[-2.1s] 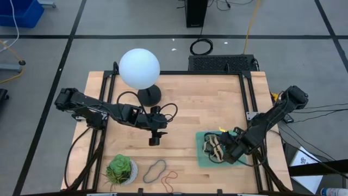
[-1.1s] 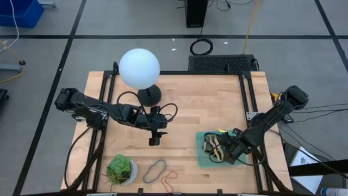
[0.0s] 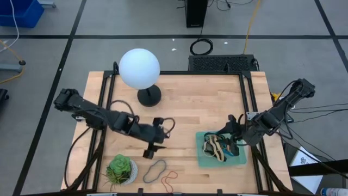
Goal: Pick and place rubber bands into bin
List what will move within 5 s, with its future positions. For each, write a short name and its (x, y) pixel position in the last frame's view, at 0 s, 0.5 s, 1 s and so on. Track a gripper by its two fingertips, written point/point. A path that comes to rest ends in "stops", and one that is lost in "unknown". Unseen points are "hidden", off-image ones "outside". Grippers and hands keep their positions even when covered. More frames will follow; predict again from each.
blue-grey elastic band: (155, 171) (155, 171) (155, 171) (155, 171) (155, 171) (158, 161) (166, 139) (173, 131) (175, 131) stops
robot's left gripper: (169, 138)/(167, 148) (165, 150)/(162, 159) (162, 156)/(159, 164) (161, 157)/(158, 164) (160, 160)/(160, 161) (166, 152)/(166, 152) (172, 127)/(172, 128) (180, 125)/(180, 126) (182, 124)/(182, 125) stops
robot's right gripper: (216, 141)/(216, 134) (214, 137)/(214, 130) (214, 136)/(214, 130) (213, 136)/(214, 130) (213, 136)/(214, 130) (213, 137)/(213, 131) (214, 147)/(212, 140) (203, 132)/(202, 125) (184, 133)/(183, 126) (178, 137)/(177, 129) (178, 135)/(178, 134)

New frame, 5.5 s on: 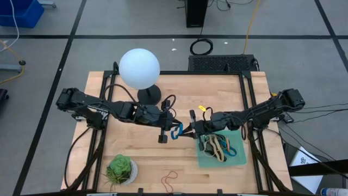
blue-grey elastic band: (177, 132) (187, 133) (212, 135) (226, 148) hidden hidden (214, 150) stops
robot's left gripper: (182, 122)/(182, 124) (174, 123)/(174, 130) (166, 123)/(166, 130) (167, 119)/(167, 126) (167, 118)/(168, 125) (167, 119)/(168, 125) (167, 119)/(168, 126) (169, 124)/(169, 131) (174, 147)/(172, 154) (175, 164)/(173, 171) (174, 167)/(172, 174)
robot's right gripper: (178, 135)/(178, 135) (183, 134)/(183, 134) (213, 132)/(213, 132) (226, 151)/(226, 151) (220, 155)/(220, 155) (215, 144)/(215, 143) (214, 145)/(215, 143) (215, 145)/(216, 139) (215, 141)/(215, 134) stops

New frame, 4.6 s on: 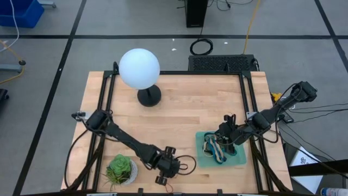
thin red rubber band: (169, 181) (169, 181) (169, 181) (169, 181) (169, 181) (169, 181) (171, 173) (183, 141) (186, 133) stops
robot's left gripper: (174, 166)/(172, 172) (174, 167)/(172, 174) (171, 169)/(170, 176) (170, 172)/(169, 176) (169, 172)/(169, 175) (169, 173)/(169, 173) (175, 162)/(175, 162) (184, 138)/(184, 138) (187, 127)/(187, 127) stops
robot's right gripper: (215, 141)/(215, 134) (215, 141)/(215, 134) (214, 141)/(215, 134) (214, 141)/(215, 134) (215, 141)/(215, 134) (215, 141)/(215, 134) (214, 142)/(214, 135) (208, 145)/(206, 138) (197, 137)/(197, 129) (185, 137)/(185, 129) (185, 134)/(185, 134)

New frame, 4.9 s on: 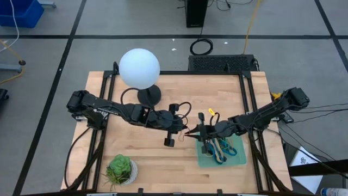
thin red rubber band: (184, 133) (185, 134) (185, 135) (196, 134) (209, 135) (215, 141) (217, 145) stops
robot's left gripper: (187, 127)/(187, 127) (187, 126)/(187, 126) (187, 121)/(187, 128) (177, 127)/(176, 135) (174, 124)/(172, 132) (155, 118)/(154, 126) (146, 118)/(144, 125) (145, 118)/(144, 126) (145, 118)/(144, 126) (145, 118)/(144, 126) (145, 112)/(144, 119)
robot's right gripper: (185, 135)/(185, 133) (185, 134)/(185, 134) (185, 134)/(185, 134) (196, 135)/(196, 135) (213, 135)/(213, 135) (223, 142)/(223, 142) (220, 145)/(220, 145) (220, 144)/(220, 144) (221, 147)/(221, 146) (222, 148)/(223, 141) (214, 137)/(215, 130)

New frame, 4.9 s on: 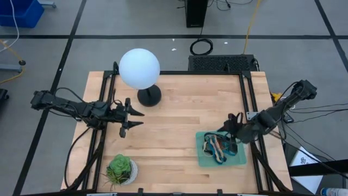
robot's left gripper: (145, 116)/(144, 123) (144, 101)/(144, 108) (135, 93)/(136, 99) (128, 93)/(129, 100) (127, 92)/(128, 99) (127, 92)/(128, 99) (130, 95)/(131, 101) (136, 100)/(137, 106) stops
robot's right gripper: (217, 139)/(218, 132) (208, 125)/(207, 117) (216, 112)/(216, 105) (222, 111)/(223, 104) (221, 107)/(222, 101) (218, 107)/(219, 101) stops

